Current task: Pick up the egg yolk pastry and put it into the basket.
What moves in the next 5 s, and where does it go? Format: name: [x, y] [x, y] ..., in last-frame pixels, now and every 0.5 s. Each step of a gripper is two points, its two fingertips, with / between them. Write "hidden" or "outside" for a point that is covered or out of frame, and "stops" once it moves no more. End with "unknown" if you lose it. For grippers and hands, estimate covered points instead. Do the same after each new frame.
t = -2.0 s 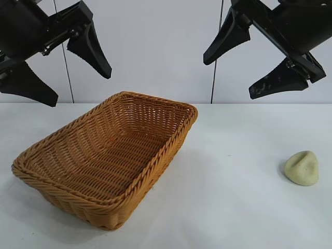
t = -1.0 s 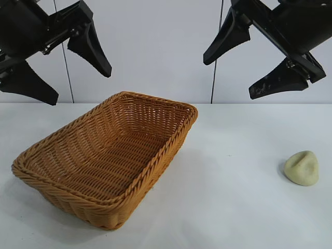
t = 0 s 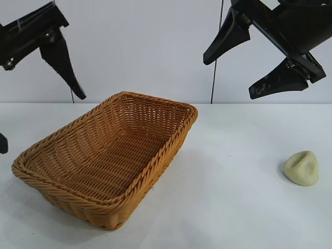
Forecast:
brown wicker basket: [106, 157] [106, 157] [106, 157] [107, 157] [118, 155] [135, 133] [145, 143] [146, 160] stops
robot's left gripper: [17, 143]/[68, 112] [12, 173]/[59, 137] [42, 218]/[80, 183] [51, 226]/[80, 195] [62, 208]/[66, 204] [55, 154]/[60, 152] [71, 150]/[76, 149] [75, 169]/[79, 168] [65, 171]/[93, 164] [58, 127]/[91, 121] [26, 96]/[60, 96]

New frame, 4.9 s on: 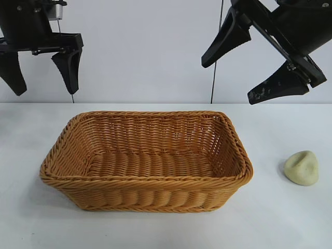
pale yellow egg yolk pastry: [301, 168] [301, 168] [301, 168] [301, 168] [301, 168] [301, 168] [301, 168] [301, 168] [301, 168] [301, 168] [303, 161]
robot's left gripper: [33, 96]/[66, 97] outside/[6, 91] outside outside stops
robot's right gripper: [207, 75]/[236, 99] [207, 75]/[236, 99] [206, 75]/[236, 99] [206, 75]/[236, 99] [206, 75]/[236, 99] [206, 75]/[236, 99] [234, 86]/[269, 102] [286, 104]/[327, 106] [301, 142]/outside [281, 168]/[317, 174] [288, 175]/[306, 178]

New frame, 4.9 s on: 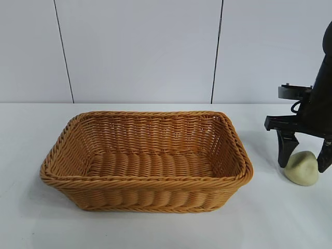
pale yellow egg yolk pastry: [301, 168] [307, 139] [294, 101] [234, 90] [170, 114] [149, 145] [149, 163] stops
robot's right gripper: [284, 175]/[310, 179] [299, 168]/[303, 169] [303, 96]/[306, 97] [227, 95]/[230, 95] [149, 112]/[152, 112] [140, 159]/[143, 159] [131, 165]/[162, 158] [123, 88]/[157, 83] [199, 71]/[229, 70] [275, 66]/[307, 67] [269, 69]/[302, 72]

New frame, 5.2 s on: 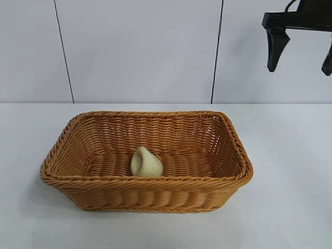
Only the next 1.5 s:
robot's right gripper: [279, 79]/[316, 81] outside outside outside

